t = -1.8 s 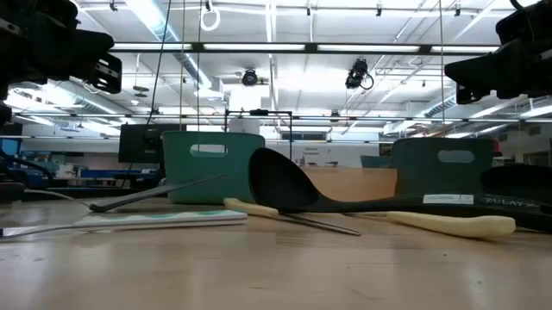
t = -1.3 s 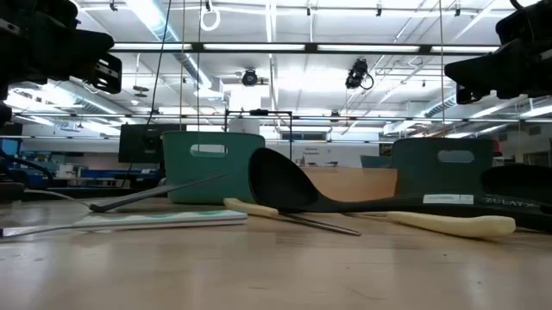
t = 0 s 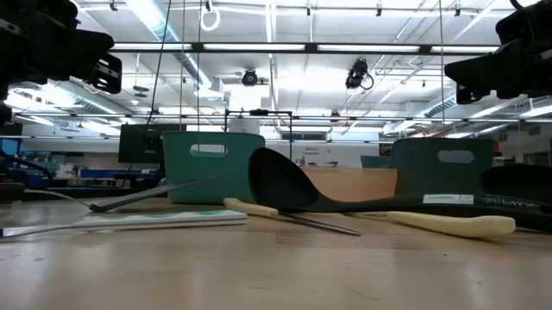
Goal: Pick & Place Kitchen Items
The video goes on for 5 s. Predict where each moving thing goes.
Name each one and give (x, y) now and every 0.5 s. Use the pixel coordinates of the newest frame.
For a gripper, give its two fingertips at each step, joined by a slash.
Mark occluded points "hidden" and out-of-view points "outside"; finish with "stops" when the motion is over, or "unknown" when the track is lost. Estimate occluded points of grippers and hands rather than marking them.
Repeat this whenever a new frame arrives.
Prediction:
robot's left gripper: (111, 44)/(109, 43) (111, 45)/(109, 43) (111, 44)/(109, 43) (111, 45)/(109, 43) (111, 44)/(109, 43) (114, 46)/(112, 45) (121, 50)/(120, 50) (129, 42)/(127, 41) (138, 46)/(137, 44) (139, 37)/(138, 37) (139, 22)/(139, 22)
robot's right gripper: (447, 69)/(444, 71) (447, 69)/(444, 71) (447, 69)/(444, 71) (447, 69)/(444, 71) (447, 69)/(444, 71) (447, 69)/(444, 71) (435, 75)/(433, 76) (435, 71)/(434, 72) (435, 68)/(434, 70) (435, 64)/(434, 65) (438, 32)/(438, 32)

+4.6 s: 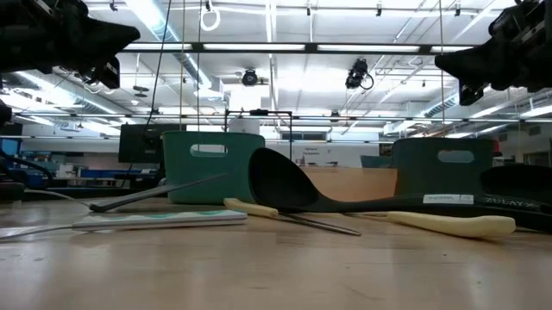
robot's left gripper: (139, 34)/(139, 33) (140, 16)/(140, 15) outside outside outside outside outside outside outside outside outside
robot's right gripper: (435, 60)/(435, 60) (437, 29)/(437, 29) outside outside outside outside outside outside outside outside outside

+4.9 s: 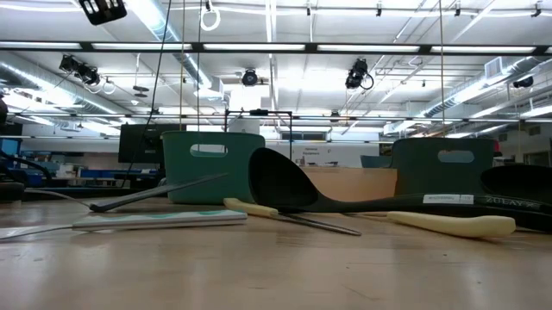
robot's left gripper: outside (112, 20)/(108, 5) (94, 49)/(88, 26) (73, 58)/(61, 25) (70, 61)/(61, 25) (26, 93)/(8, 63) (21, 96)/(3, 71) outside outside outside outside

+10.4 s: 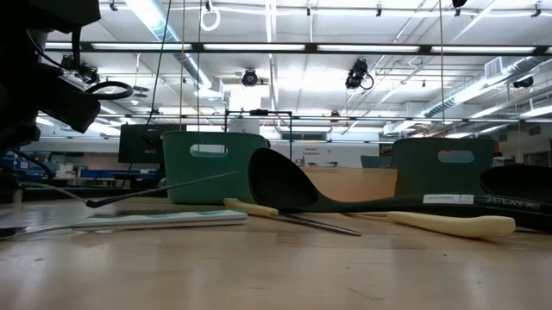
black slotted spatula: (86, 193) (94, 139) (109, 91) (129, 75) (154, 71) (183, 47) (204, 26) (214, 9) (219, 3) (222, 2) hidden
robot's left gripper: outside outside (9, 97)/outside (59, 102)/(51, 87) (113, 97)/(108, 83) (161, 73)/(158, 60) (196, 52)/(195, 40) (223, 36)/(223, 25) (238, 6)/outside outside outside

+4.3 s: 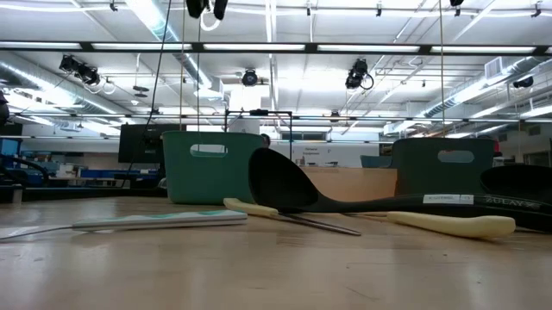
black slotted spatula: (222, 2) hidden (243, 2) (252, 2) hidden hidden hidden hidden hidden hidden hidden

